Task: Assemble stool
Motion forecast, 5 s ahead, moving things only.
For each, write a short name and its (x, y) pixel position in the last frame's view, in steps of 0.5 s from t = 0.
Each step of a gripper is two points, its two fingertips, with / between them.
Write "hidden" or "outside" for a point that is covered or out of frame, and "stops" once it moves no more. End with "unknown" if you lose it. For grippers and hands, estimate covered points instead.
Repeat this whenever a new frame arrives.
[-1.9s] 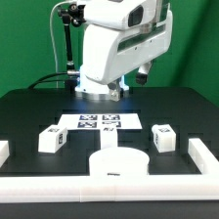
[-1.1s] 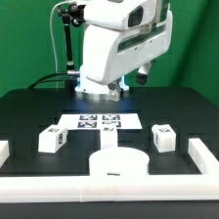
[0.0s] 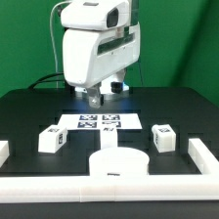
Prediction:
round white stool seat: (119, 165) (119, 165) (119, 165) (119, 165) (119, 165) (119, 165) (120, 165) (120, 166) (129, 167) (152, 167) (165, 167)
gripper: (97, 105)/(114, 93) (116, 126)/(133, 113) (119, 138)/(135, 123) (118, 153)/(133, 139) (121, 160)/(136, 144) (122, 161)/(136, 145) (125, 167)/(136, 154) (130, 161)/(131, 159) (130, 160)/(131, 160) (154, 159)/(154, 158) (172, 159)/(173, 158)

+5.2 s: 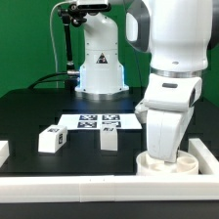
gripper: (172, 159)/(173, 158) (172, 161)/(178, 146) (168, 141)/(176, 127) (148, 131)/(160, 119) (143, 130)/(168, 122) (143, 129)/(174, 124) (143, 128)/(177, 126) (143, 128)/(176, 126) (142, 129)/(175, 127) (147, 128)/(179, 125) (150, 135)/(183, 132)

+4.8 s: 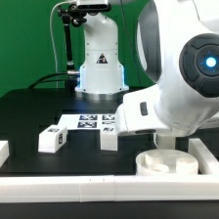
white stool leg with tags: (164, 138) (164, 138) (164, 138) (164, 138) (166, 115) (169, 117) (174, 108) (180, 102) (185, 106) (189, 121) (192, 127)
gripper: (148, 133)/(181, 130) (150, 142)/(183, 138) (155, 143)/(176, 140) (157, 143)/(173, 140) (158, 119)/(175, 116) (161, 120)/(179, 118) (165, 104)/(185, 101) (171, 96)/(191, 93) (174, 95)/(196, 92) (180, 110)/(201, 107) (181, 115)/(203, 111)

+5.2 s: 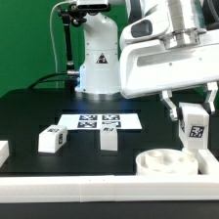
round white stool seat: (167, 167) (167, 167) (167, 167) (166, 166) (164, 166) (158, 166) stops
white stool leg with tags: (193, 129) (193, 131) (190, 136) (189, 139) (188, 138) (182, 138) (180, 138) (177, 140) (171, 140) (163, 141) (163, 141)
gripper: (182, 119)/(203, 115) (182, 119)/(203, 116) (180, 126)/(200, 122) (178, 129)/(199, 126) (177, 129)/(198, 126) (172, 129)/(193, 126) (170, 129)/(191, 126) (161, 130)/(200, 124) (154, 114)/(196, 109) (152, 110)/(194, 105) (151, 110)/(193, 106)

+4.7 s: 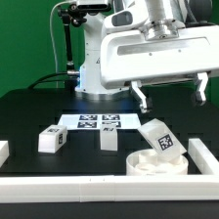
round white stool seat: (157, 167) (157, 167) (157, 167) (157, 167) (157, 167) (157, 167) (157, 167) (157, 167) (161, 166) (165, 166) (169, 166)
white stool leg with tags: (163, 141) (163, 141) (163, 141) (163, 141) (163, 141) (163, 141) (163, 141) (163, 141) (166, 141) (171, 141) (175, 141)
gripper: (151, 110)/(194, 105) (150, 111)/(191, 107) (153, 116)/(192, 110) (153, 108)/(191, 99) (150, 115)/(179, 103) (156, 116)/(171, 103) (162, 119)/(155, 107) (163, 126)/(146, 114) (160, 135)/(144, 121) (162, 132)/(154, 125) (171, 132)/(164, 124)

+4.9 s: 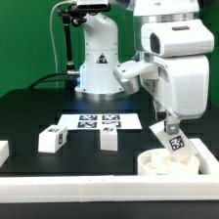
round white stool seat: (168, 166) (173, 166) (175, 166) stops
white stool leg with tags: (175, 141) (179, 141) (185, 141) (191, 141) (189, 141) (189, 141) (190, 141) (191, 141) stops
gripper: (168, 132)/(161, 124) (177, 132)/(171, 124) (181, 130)/(177, 122) (193, 131)/(190, 122) (188, 132)/(190, 123) (184, 132)/(195, 124) (180, 131)/(198, 124) (180, 130)/(203, 127) (179, 128)/(202, 129) (180, 127)/(200, 131) (182, 125)/(196, 132)

